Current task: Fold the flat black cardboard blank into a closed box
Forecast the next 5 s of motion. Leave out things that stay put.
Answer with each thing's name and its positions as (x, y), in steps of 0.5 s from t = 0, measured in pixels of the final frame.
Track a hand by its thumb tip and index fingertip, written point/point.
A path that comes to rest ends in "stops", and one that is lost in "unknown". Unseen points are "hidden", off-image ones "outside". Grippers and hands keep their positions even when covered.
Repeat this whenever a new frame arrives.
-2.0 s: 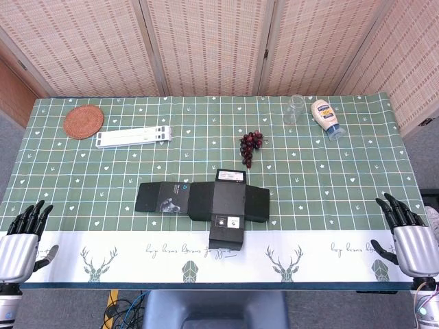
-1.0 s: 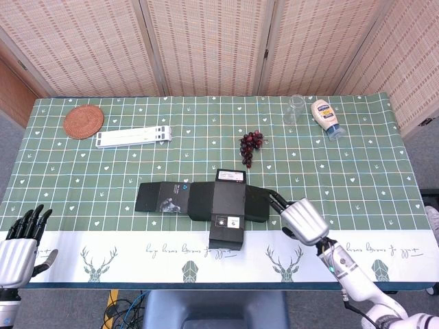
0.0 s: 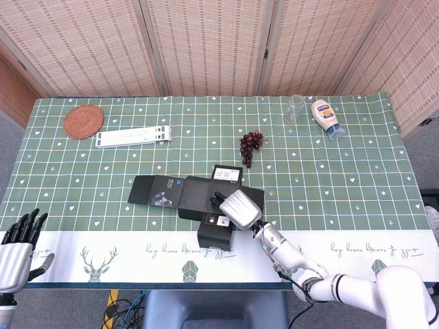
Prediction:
black cardboard box blank: (201, 204) (195, 197) (195, 223) (206, 226) (213, 214) (209, 208) (211, 207) (224, 208) (230, 202) (226, 204) (205, 207)
left robot hand: (53, 254)/(47, 214) (51, 254)/(45, 214) (56, 252)/(51, 212) (60, 252)/(56, 212) (61, 253)/(58, 214) (62, 252)/(60, 212) (64, 249)/(62, 210) (66, 248)/(64, 208) (69, 249)/(69, 209) stops
right robot hand: (226, 217)/(211, 199) (218, 209)/(205, 195) (225, 199)/(215, 192) (246, 197)/(234, 191) (247, 196)/(235, 185) (244, 196)/(228, 153) (252, 191)/(241, 140) (268, 196)/(259, 146) (283, 218)/(276, 176) (288, 226)/(283, 197) (257, 236)/(250, 218)

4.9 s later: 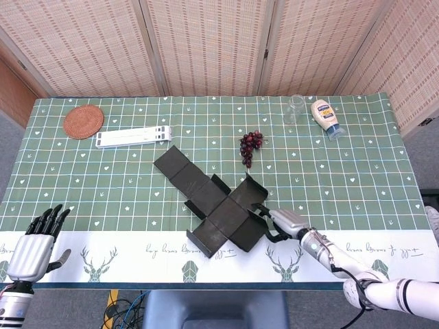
black cardboard box blank: (213, 204) (179, 216) (175, 220) (175, 220) (175, 220) (176, 220) (168, 222) (165, 223) (165, 223) (165, 223) (182, 212)
left robot hand: (69, 249)/(69, 210) (67, 250)/(67, 210) (68, 250)/(68, 211) (66, 252)/(66, 212) (67, 253)/(66, 213) (69, 252)/(70, 212) (67, 253)/(66, 213) (60, 255)/(59, 214) (58, 256)/(58, 216) (54, 259)/(51, 219) (57, 258)/(56, 218)
right robot hand: (267, 233)/(260, 214) (228, 239)/(218, 224) (222, 221)/(208, 201) (212, 211)/(199, 199) (218, 207)/(206, 196) (235, 207)/(226, 200) (219, 210)/(211, 198) (197, 211)/(188, 203) (177, 212)/(168, 206) (169, 208)/(160, 201) (191, 205)/(184, 197)

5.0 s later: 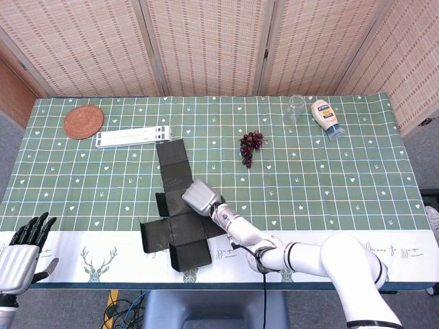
black cardboard box blank: (182, 212) (191, 210) (191, 210) (191, 210) (190, 210) (189, 210) (189, 210) (191, 212) (191, 215) (199, 220) (204, 223)
left robot hand: (57, 258)/(56, 218) (63, 256)/(63, 216) (73, 253)/(79, 216) (126, 265)/(141, 247) (144, 276)/(168, 259) (147, 277)/(172, 261) (148, 277)/(172, 262) (145, 278)/(168, 261) (128, 266)/(151, 247) (127, 253)/(147, 234) (123, 246)/(142, 225)
right robot hand: (191, 205)/(184, 197) (208, 215)/(202, 207) (207, 204)/(200, 195) (208, 193)/(200, 182) (204, 198)/(196, 187) (202, 197)/(192, 186) (199, 197)/(189, 186) (204, 199)/(196, 189) (208, 213)/(200, 204) (212, 223)/(202, 212) (217, 229)/(203, 213)

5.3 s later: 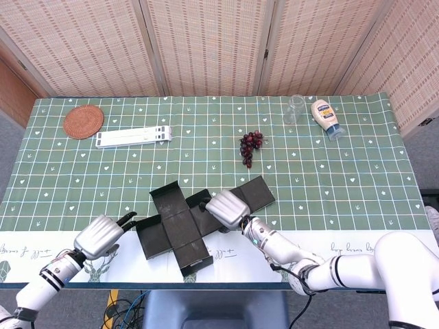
left robot hand: (119, 246)/(136, 223) (135, 259)/(158, 237) (146, 255)/(168, 233) (149, 247)/(170, 223) (134, 239)/(153, 214) (135, 237)/(154, 213) (138, 235)/(156, 212) (142, 235)/(159, 212) (147, 235)/(165, 212) (151, 235)/(169, 213) (155, 237)/(175, 215)
right robot hand: (219, 230)/(201, 208) (225, 219)/(208, 196) (231, 216)/(215, 192) (241, 213)/(226, 188) (269, 204)/(257, 183) (283, 200)/(274, 184) (287, 199)/(280, 186) (287, 199)/(280, 187) (282, 201)/(274, 190) (275, 205)/(267, 192) (265, 209)/(256, 195)

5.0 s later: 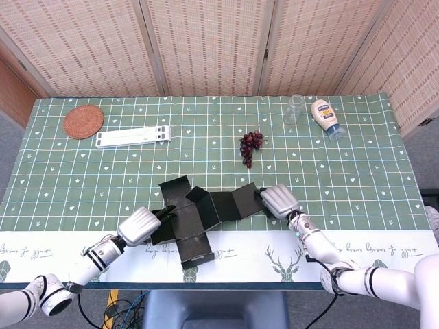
black cardboard box blank: (204, 219) (198, 219) (193, 219) (193, 219) (193, 218) stops
left robot hand: (155, 237)/(175, 215) (148, 236)/(168, 211) (138, 229)/(156, 201) (152, 216)/(166, 191) (162, 201)/(171, 183) (159, 187)/(161, 177) (156, 183)/(154, 174) (151, 181)/(151, 170) (134, 182)/(136, 167) (122, 188)/(125, 172) (117, 192)/(120, 175)
right robot hand: (265, 209)/(256, 195) (267, 203)/(258, 190) (270, 188)/(262, 174) (273, 184)/(264, 170) (274, 183)/(265, 170) (276, 184)/(267, 171) (277, 185)/(268, 173) (273, 195)/(260, 173) (256, 216)/(236, 178) (236, 219)/(218, 188) (222, 217)/(211, 192)

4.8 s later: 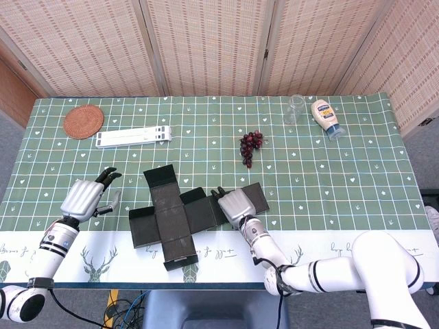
black cardboard box blank: (193, 216) (193, 216) (193, 216) (193, 216) (194, 216) (198, 217) (206, 215) (209, 214) (207, 215) (206, 215) (203, 216)
left robot hand: (119, 191)/(121, 175) (115, 193)/(118, 176) (115, 193)/(117, 177) (114, 194)/(117, 177) (112, 194)/(115, 178) (109, 200)/(114, 180) (110, 215)/(119, 185) (128, 226)/(141, 190) (141, 233)/(160, 192) (159, 235)/(166, 192) (169, 236)/(168, 194)
right robot hand: (224, 217)/(212, 192) (219, 217)/(209, 193) (219, 217)/(208, 193) (219, 217)/(208, 194) (219, 217)/(209, 194) (223, 216)/(212, 194) (232, 213)/(219, 191) (234, 212)/(222, 190) (233, 212)/(219, 191) (225, 211)/(211, 190) (220, 212)/(206, 192)

